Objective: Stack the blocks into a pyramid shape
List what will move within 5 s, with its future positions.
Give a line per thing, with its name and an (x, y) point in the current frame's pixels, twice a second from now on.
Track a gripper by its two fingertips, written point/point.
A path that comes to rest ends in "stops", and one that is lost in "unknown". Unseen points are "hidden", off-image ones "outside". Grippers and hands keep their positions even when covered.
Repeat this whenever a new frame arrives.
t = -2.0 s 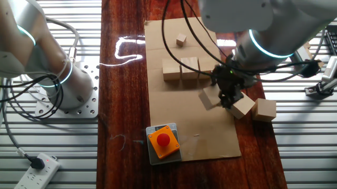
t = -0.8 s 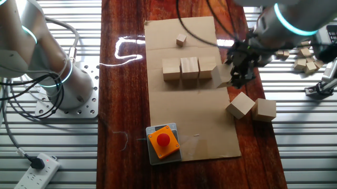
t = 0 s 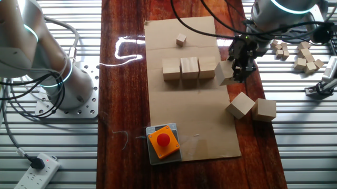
large wooden cube: (226, 72) (226, 73) (226, 73) (224, 73) (213, 72) (201, 69) (193, 67) stops
gripper: (230, 63)/(233, 79) (230, 63)/(233, 79) (229, 63)/(233, 79) (229, 63)/(233, 79) (216, 63)/(220, 79) (203, 58)/(205, 75) (198, 58)/(198, 74) stops

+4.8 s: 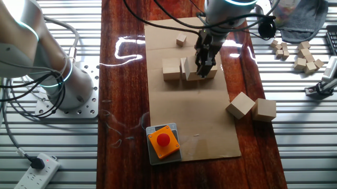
large wooden cube: (194, 68) (194, 68) (183, 64) stops
gripper: (198, 58)/(199, 74) (197, 57)/(197, 73) (184, 53)/(183, 69) stops

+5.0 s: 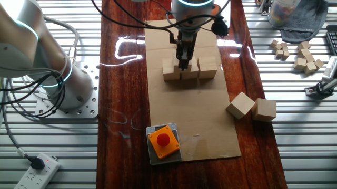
gripper: (184, 52)/(183, 67) (184, 52)/(183, 67) (184, 52)/(183, 67) (184, 51)/(183, 70) (183, 45)/(182, 70) (183, 42)/(182, 65) (187, 49)/(188, 69) (198, 71)/(199, 78) (207, 93)/(207, 93) stops

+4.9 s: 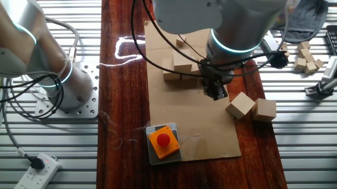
gripper: (207, 93)/(207, 93) (207, 93)/(207, 93) (207, 93)/(207, 93) (207, 93)/(207, 93) (208, 94)/(209, 95) (234, 100)/(241, 106) (239, 95)/(254, 110) (235, 94)/(256, 115) (233, 93)/(253, 113) (234, 97)/(250, 113) (237, 99)/(249, 112)

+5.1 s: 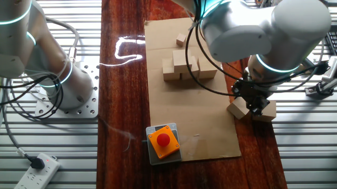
large wooden cube: (241, 106) (243, 99) (240, 88) (235, 79) (236, 79) (236, 79) (235, 79) (235, 79) (235, 79) (231, 74) (220, 63)
gripper: (237, 99)/(249, 112) (241, 90)/(251, 104) (239, 75)/(247, 91) (238, 69)/(243, 86) (238, 68)/(242, 86) (238, 68)/(243, 85) (237, 69)/(244, 85) (236, 69)/(245, 85) (236, 69)/(245, 85) (233, 63)/(240, 80) (219, 51)/(222, 67)

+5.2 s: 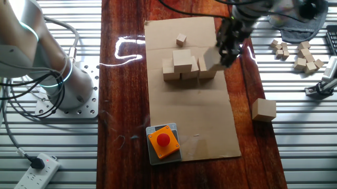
large wooden cube: (215, 59) (211, 58) (207, 57) (207, 57) (207, 58) (205, 58) stops
gripper: (217, 48)/(220, 64) (212, 44)/(213, 60) (208, 47)/(209, 62) (208, 47)/(209, 62) (208, 48)/(208, 63) (205, 50)/(205, 64) stops

